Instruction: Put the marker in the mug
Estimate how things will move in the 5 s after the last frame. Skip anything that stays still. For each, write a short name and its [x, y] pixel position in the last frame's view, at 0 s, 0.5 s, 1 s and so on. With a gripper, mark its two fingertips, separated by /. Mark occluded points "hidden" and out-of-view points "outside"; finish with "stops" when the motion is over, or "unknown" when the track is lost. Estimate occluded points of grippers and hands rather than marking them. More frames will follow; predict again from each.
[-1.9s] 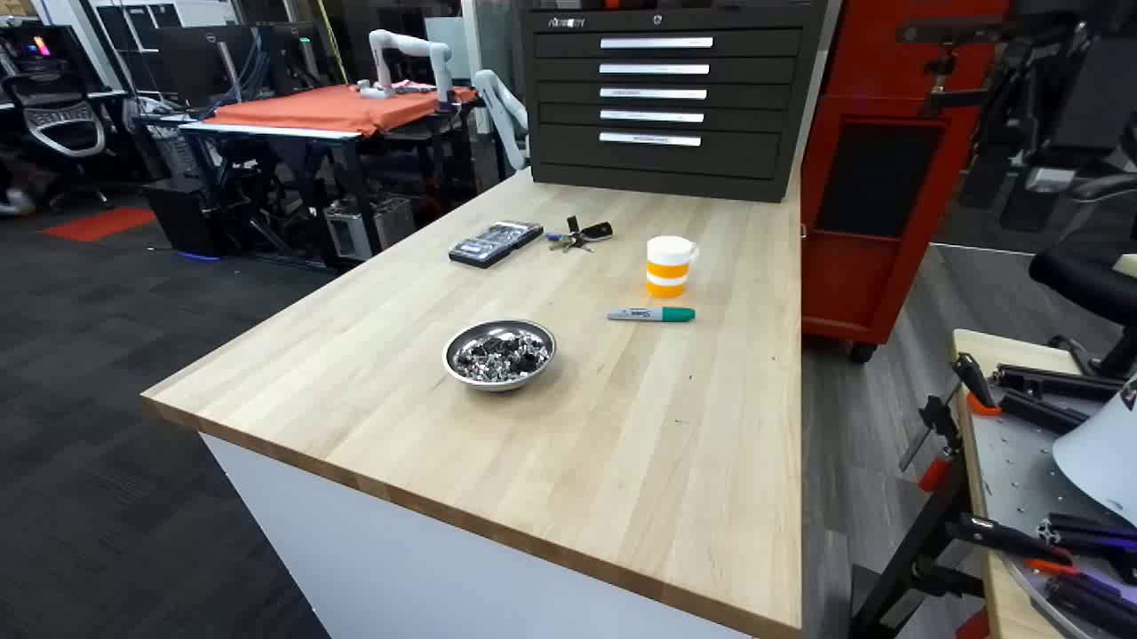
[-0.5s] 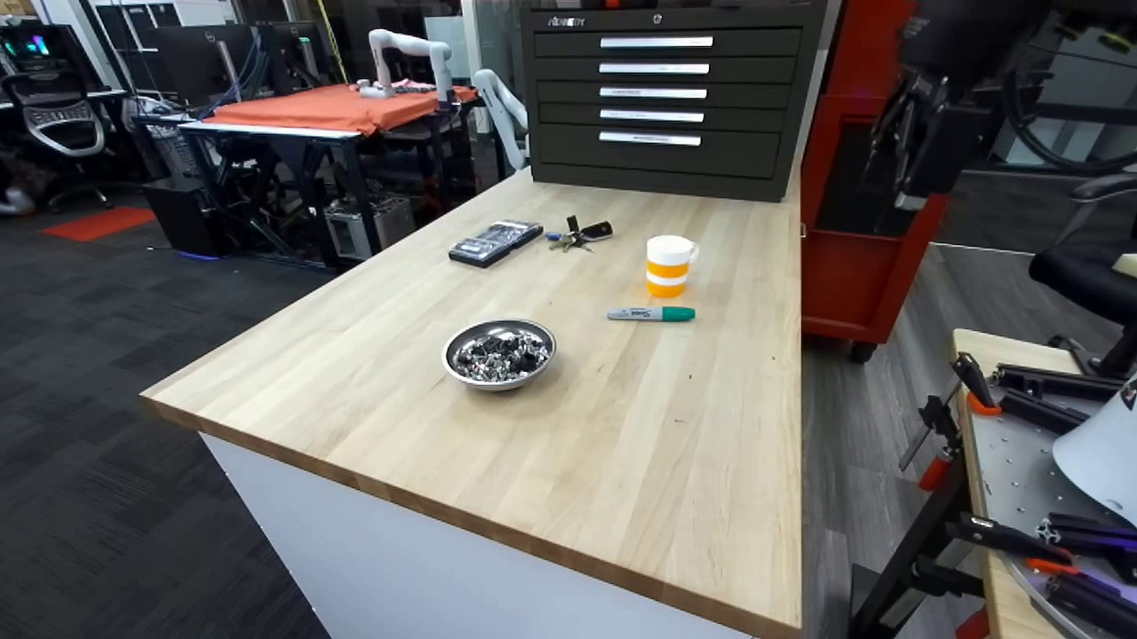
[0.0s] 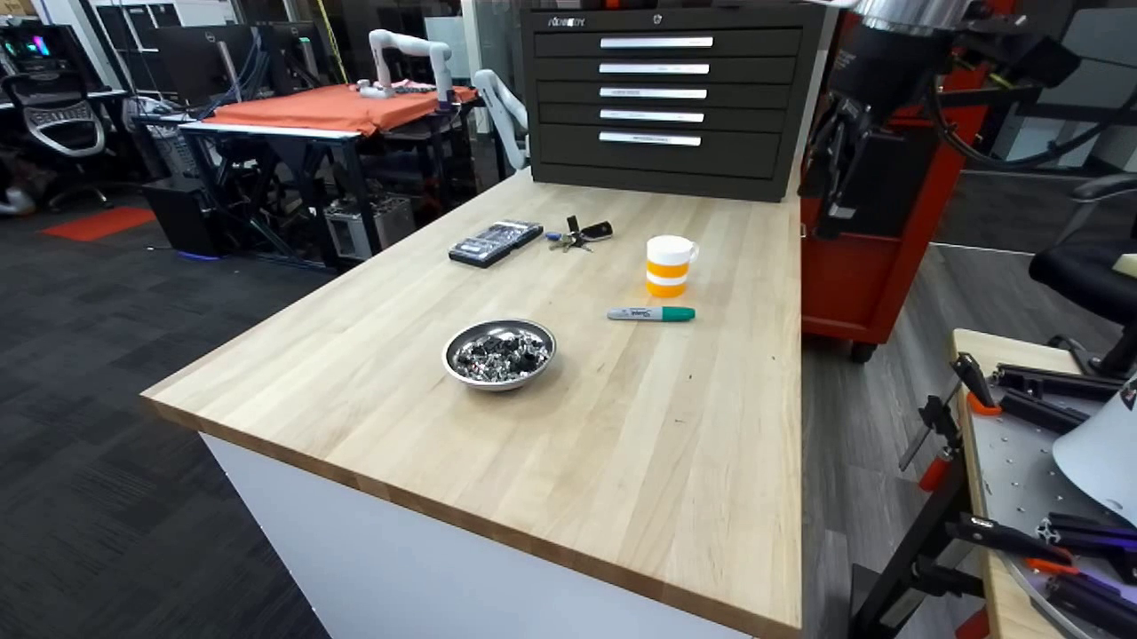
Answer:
black robot gripper: [805, 195]/[826, 236] [789, 194]/[806, 236] [785, 195]/[801, 236] [753, 214]/[770, 255] [720, 234]/[739, 273] [692, 246]/[710, 284] [677, 255]/[693, 292] [679, 268]/[693, 304] [680, 281]/[693, 315] [681, 291]/[693, 324] [683, 297]/[694, 330]

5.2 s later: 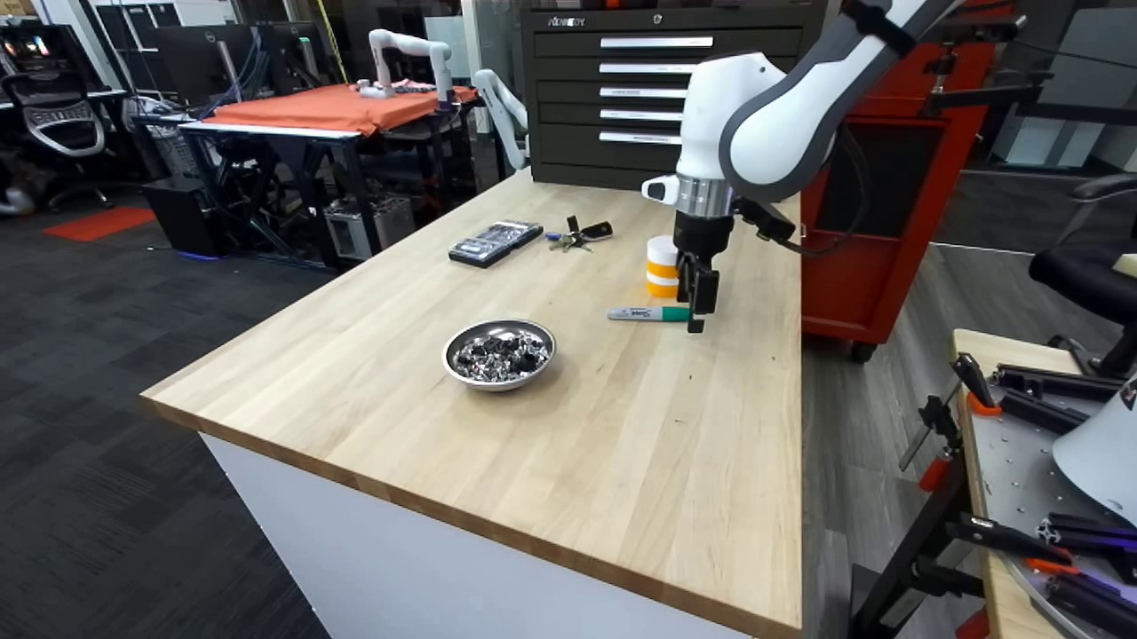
gray marker with green cap: [650, 314] [650, 314] [650, 314] [653, 292] [656, 270] [673, 245] [703, 214] [715, 207] [721, 208] [711, 208] [700, 219]
black robot gripper: [684, 300]/[695, 332] [677, 304]/[685, 333] [677, 312]/[679, 323] [680, 289]/[683, 300] [683, 265]/[686, 276] [702, 237]/[704, 248] [730, 204]/[733, 213] [740, 195]/[744, 203] [744, 194]/[747, 202] [734, 191]/[738, 199] [722, 196]/[729, 205]

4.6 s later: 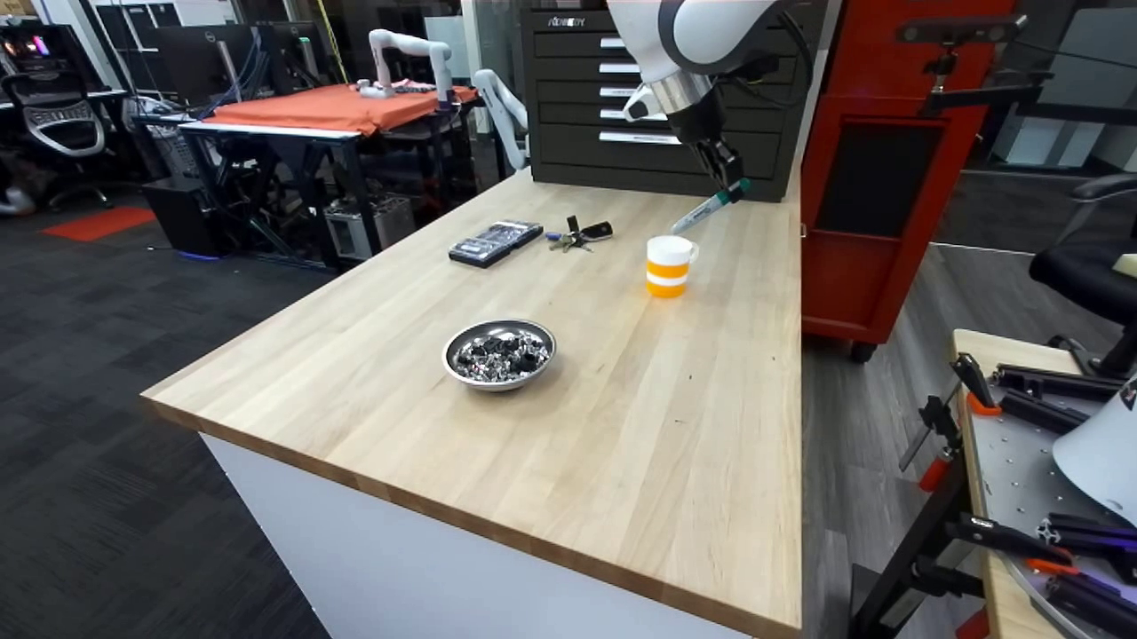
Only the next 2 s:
gray marker with green cap: [709, 208] [697, 222] [686, 237] [677, 249] [677, 250]
black robot gripper: [732, 190]/[736, 199] [719, 198]/[727, 206] [707, 205]/[719, 214] [693, 208]/[710, 218] [675, 190]/[698, 207]

